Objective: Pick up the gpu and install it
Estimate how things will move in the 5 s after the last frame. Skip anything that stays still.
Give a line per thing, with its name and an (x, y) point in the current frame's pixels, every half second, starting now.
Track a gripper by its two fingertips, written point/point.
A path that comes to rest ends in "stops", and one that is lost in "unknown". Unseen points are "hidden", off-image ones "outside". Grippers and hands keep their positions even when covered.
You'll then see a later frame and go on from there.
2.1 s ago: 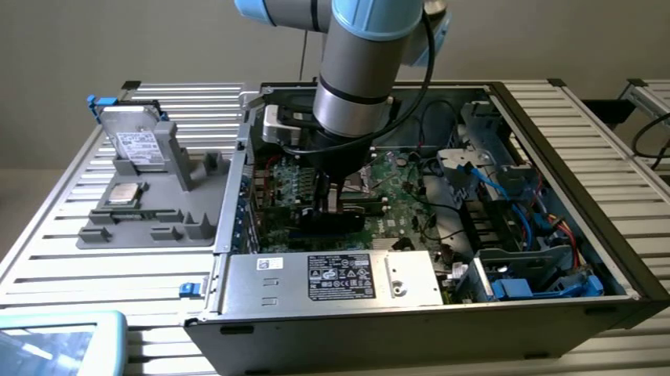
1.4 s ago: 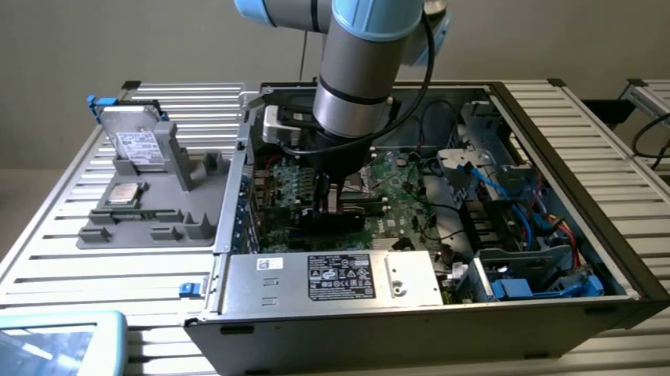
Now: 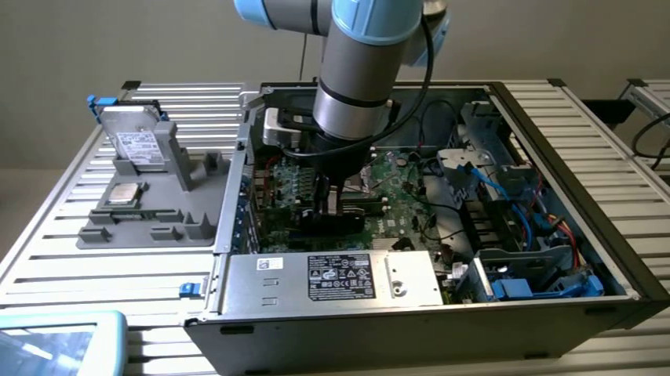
gripper: (315, 218)/(316, 227) (315, 218)/(316, 227) (315, 218)/(316, 227) (315, 218)/(316, 227) (316, 217)/(316, 228) (316, 211)/(317, 232) (317, 206)/(318, 232) (316, 203)/(318, 228) (314, 200)/(315, 226) (309, 196)/(309, 222) (304, 193)/(304, 219)

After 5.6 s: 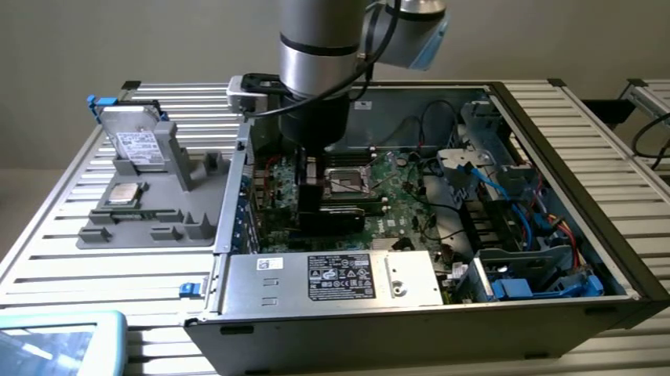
gripper: (305, 193)/(305, 218) (307, 190)/(308, 215) (307, 185)/(308, 211) (307, 185)/(308, 211) (307, 186)/(308, 210) (307, 192)/(307, 206) (307, 198)/(307, 201) (308, 199)/(308, 199) (310, 196)/(310, 197) (306, 196)/(306, 196) (303, 199)/(303, 200)

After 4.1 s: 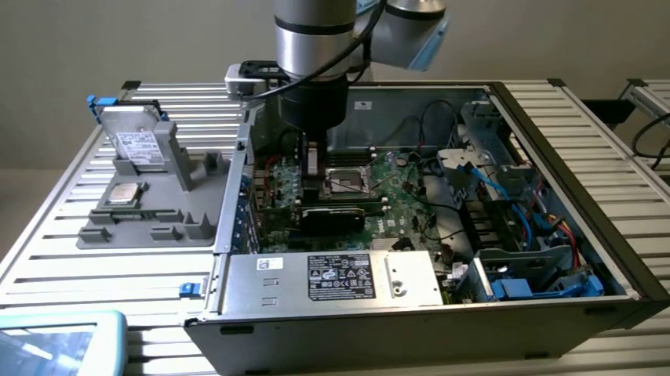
gripper: (310, 196)/(310, 196) (305, 197)/(305, 197) (303, 200)/(303, 200) (303, 204)/(303, 204) (303, 207)/(303, 208) (304, 205)/(304, 205) (311, 202)/(311, 203) (323, 204)/(323, 205) stops

